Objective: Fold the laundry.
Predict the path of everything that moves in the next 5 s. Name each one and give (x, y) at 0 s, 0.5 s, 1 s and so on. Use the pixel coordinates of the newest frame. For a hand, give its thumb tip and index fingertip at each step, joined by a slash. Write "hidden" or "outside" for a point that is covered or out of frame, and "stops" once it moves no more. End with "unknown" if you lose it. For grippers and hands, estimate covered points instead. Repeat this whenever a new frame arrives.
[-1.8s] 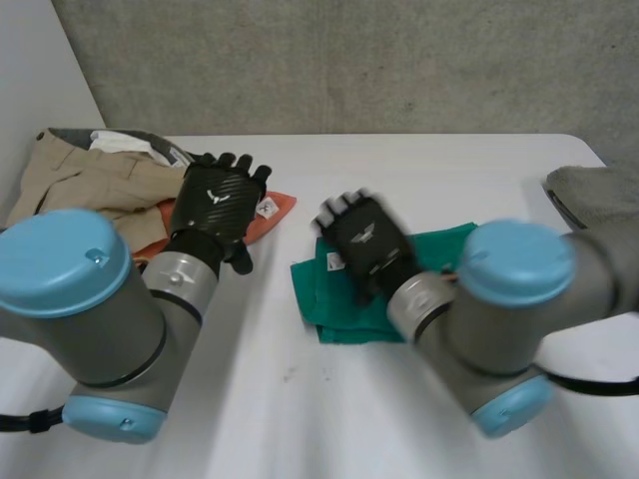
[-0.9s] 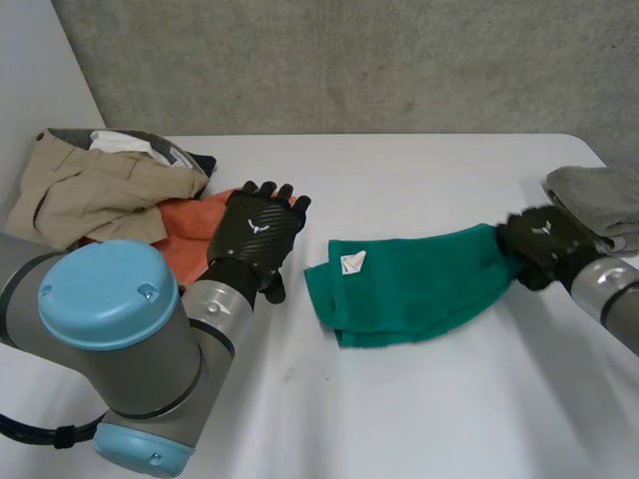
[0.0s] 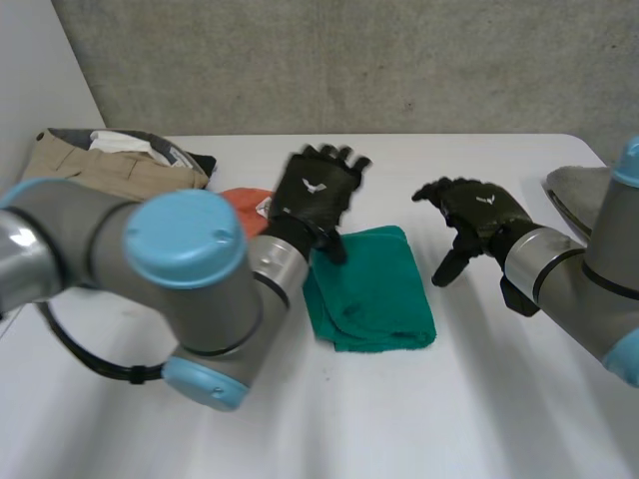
green towel: (368, 291) (359, 293) (361, 293) (355, 283) (432, 215) (530, 131) (613, 160) (619, 189) stops
khaki shorts: (103, 188) (103, 188) (103, 188) (103, 188) (103, 188) (103, 188) (103, 188) (103, 188) (103, 188) (103, 182) (245, 205)
left robot hand: (339, 259)/(366, 161) (313, 335)/(340, 257) (316, 257)/(369, 160) (344, 281)/(414, 184) (345, 281)/(417, 183) (340, 275)/(410, 176) (351, 287)/(424, 189) (358, 292)/(434, 192) (292, 207)/(337, 91) (162, 198)/(181, 126) (273, 242)/(305, 190)
right robot hand: (437, 282)/(413, 198) (404, 323)/(384, 256) (397, 341)/(363, 252) (384, 328)/(353, 268) (460, 245)/(435, 195) (559, 146)/(540, 99) outside outside outside (488, 331)/(446, 249) (517, 306)/(489, 220)

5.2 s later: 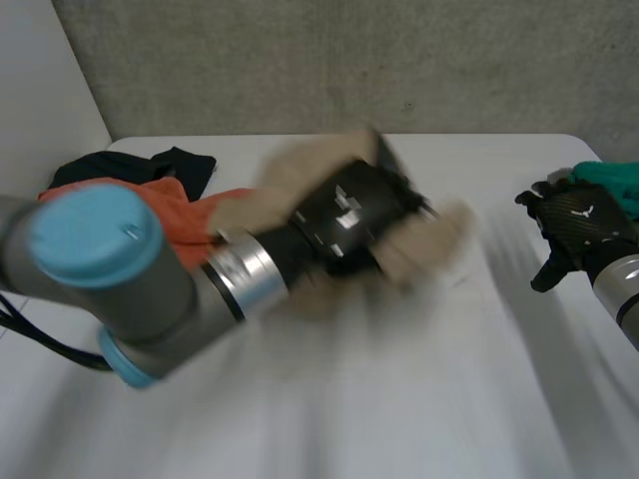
khaki shorts: (339, 222) (394, 304) (394, 292) (397, 256) (381, 303) (379, 298) (377, 296) (377, 281) (351, 211) (265, 173) (281, 266)
left robot hand: (384, 267)/(431, 212) (274, 274)/(310, 167) (254, 297)/(288, 236) (261, 207)/(288, 144) (267, 266)/(302, 191) (242, 310)/(272, 238) (257, 296)/(283, 247) (257, 250)/(281, 207) (253, 144)/(270, 99) (254, 129)/(276, 84) (352, 397)/(422, 332)
right robot hand: (536, 288)/(517, 200) (530, 317)/(490, 227) (452, 363)/(411, 278) (495, 239)/(461, 175) (461, 276)/(424, 197) (500, 270)/(458, 200) (464, 272)/(440, 229) (470, 245)/(444, 199) (489, 148)/(478, 114) (520, 101)/(498, 67) (475, 216)/(416, 152)

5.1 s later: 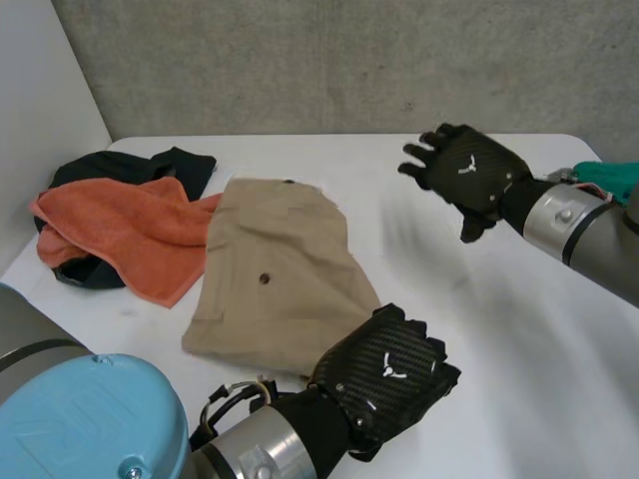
khaki shorts: (285, 284) (304, 272) (324, 260) (444, 303) (465, 329) (450, 283) (407, 169) (376, 156) (380, 286) (393, 315) (403, 280)
left robot hand: (371, 451)/(451, 381) (332, 418)/(400, 346) (292, 384)/(350, 311) (272, 283)/(310, 220) (268, 262)/(310, 199) (285, 196)/(332, 127) (279, 146)/(318, 79) (263, 216)/(295, 163) (267, 368)/(304, 322) (282, 360)/(320, 305) (299, 257)/(334, 189)
right robot hand: (466, 239)/(399, 169) (441, 227)/(387, 170) (416, 215)/(375, 171) (499, 344)/(453, 302) (498, 267)/(444, 203) (461, 204)/(427, 159) (484, 135)/(467, 98) (506, 195)/(486, 155) (517, 361)/(484, 320) (541, 370)/(508, 318) (527, 290)/(502, 218)

